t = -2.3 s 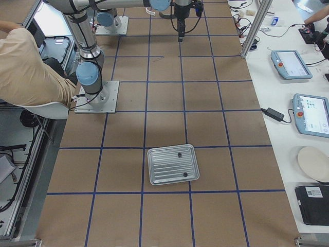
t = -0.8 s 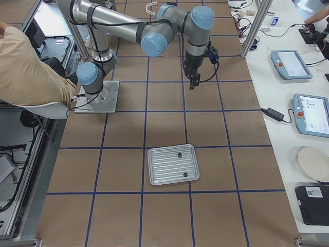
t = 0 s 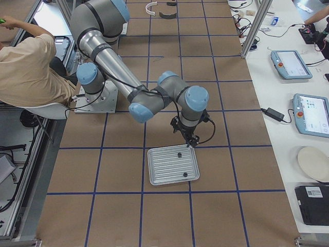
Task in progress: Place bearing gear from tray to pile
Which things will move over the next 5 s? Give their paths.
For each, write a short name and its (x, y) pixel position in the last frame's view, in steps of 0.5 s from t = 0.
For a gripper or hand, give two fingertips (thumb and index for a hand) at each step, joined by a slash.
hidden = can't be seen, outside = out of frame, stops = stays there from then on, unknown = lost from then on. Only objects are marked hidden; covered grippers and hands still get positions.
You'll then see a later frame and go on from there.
small black bearing gear: (185, 174) (185, 174) (185, 174) (185, 174) (187, 167) (190, 157) (192, 139) (192, 88) hidden hidden (171, 49)
hand on the right: (1, 25)/(2, 18) (1, 29)/(4, 31) (1, 29)/(5, 33) (1, 31)/(3, 34) outside outside outside outside outside outside (17, 29)/(22, 25)
robot's right gripper: (176, 135)/(188, 148) (175, 161)/(191, 169) (178, 169)/(194, 172) (179, 172)/(194, 174) (181, 174)/(191, 175) (184, 173)/(189, 174) (191, 137)/(195, 139) (191, 87)/(195, 88) (186, 55)/(188, 57) (179, 46)/(180, 49) (172, 44)/(172, 47)

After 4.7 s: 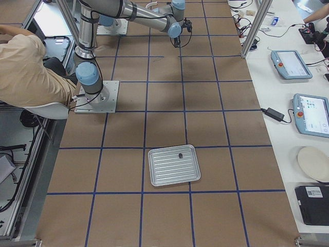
hand on the right: outside (17, 29)/(22, 25) (28, 25)/(32, 25) (40, 20)/(43, 25) (41, 20)/(45, 24) (42, 19)/(46, 23) (42, 19)/(47, 22) outside outside outside outside
robot's left gripper: outside/(175, 0) outside/(175, 0) outside/(175, 0) (176, 1)/(175, 7) (174, 10)/(176, 17) (174, 19)/(176, 27) (172, 30)/(174, 38) (169, 39)/(172, 46) (168, 43)/(171, 49) (168, 44)/(171, 49) (168, 46)/(170, 48)
robot's right gripper: (176, 45)/(176, 47) (172, 44)/(172, 47) (181, 47)/(184, 56) (188, 66)/(195, 76) (185, 99)/(196, 109) (183, 132)/(192, 145) (185, 142)/(190, 156) (180, 149)/(184, 163) (179, 152)/(182, 164) (179, 155)/(180, 161) (180, 156)/(181, 159)

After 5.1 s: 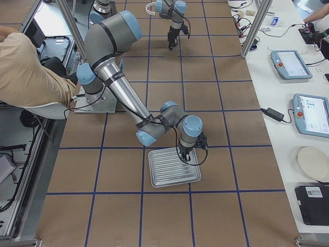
small black bearing gear: (171, 49) (174, 35) (178, 21) (182, 8) hidden hidden hidden hidden hidden hidden hidden
small black bearing gear: (184, 158) (184, 129) (184, 100) (184, 71) (178, 63) (173, 56) (170, 53) stops
hand on the right: outside outside outside (1, 24)/(6, 28) (0, 24)/(4, 25) (0, 24)/(2, 21) (0, 24)/(2, 20) outside outside outside (51, 52)/(56, 48)
robot's left gripper: (168, 46)/(169, 48) (172, 39)/(172, 41) (180, 21)/(180, 23) (180, 6)/(181, 7) outside outside/(171, 1) (168, 6)/(168, 7) (167, 8)/(167, 9) (166, 8)/(165, 9) (167, 6)/(166, 9) outside/(176, 2)
robot's right gripper: (181, 154)/(182, 158) (190, 132)/(191, 136) (192, 95)/(193, 98) (183, 69)/(184, 72) (174, 51)/(175, 53) (166, 49)/(167, 51) (176, 48)/(180, 54) (182, 49)/(188, 58) (179, 37)/(183, 47) (179, 31)/(178, 41) (177, 32)/(178, 42)

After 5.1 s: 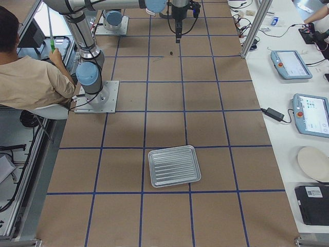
hand on the left: outside outside (70, 63)/(77, 61) (63, 61)/(69, 59) (55, 59)/(61, 57) (51, 58)/(56, 55) (50, 58)/(53, 53) (46, 56)/(48, 51) (24, 50)/(24, 44) (19, 47)/(17, 39) (23, 47)/(18, 39)
hand on the right: (51, 52)/(56, 48) (58, 59)/(64, 56) (64, 66)/(71, 63) (58, 63)/(64, 61) (52, 60)/(58, 59) (49, 58)/(56, 57) (48, 57)/(58, 55) (47, 57)/(59, 54) (46, 57)/(57, 56) stops
robot's left gripper: outside/(179, 2) (183, 13)/(183, 19) (179, 30)/(176, 36) (175, 43)/(171, 48) (173, 46)/(169, 51) (172, 48)/(168, 52) (171, 49)/(169, 52) (171, 49)/(169, 52) (171, 51)/(170, 53) (176, 45)/(175, 46) (187, 19)/(186, 19)

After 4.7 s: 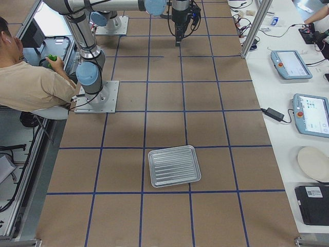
hand on the left: (20, 47)/(17, 38) (24, 48)/(18, 39) (29, 48)/(19, 40) (25, 48)/(18, 39) (21, 47)/(17, 39) (18, 46)/(16, 38) outside outside outside (18, 46)/(15, 38) (20, 46)/(14, 38)
robot's left gripper: (181, 37)/(180, 38) (187, 9)/(187, 9) outside (171, 1)/(171, 2) (168, 6)/(167, 7) (166, 6)/(165, 7) (165, 7)/(165, 8) (165, 7)/(165, 8) (166, 5)/(166, 7) outside/(171, 2) outside
robot's right gripper: (177, 36)/(178, 46) (177, 35)/(179, 45) (177, 33)/(179, 43) (178, 30)/(180, 41) stops

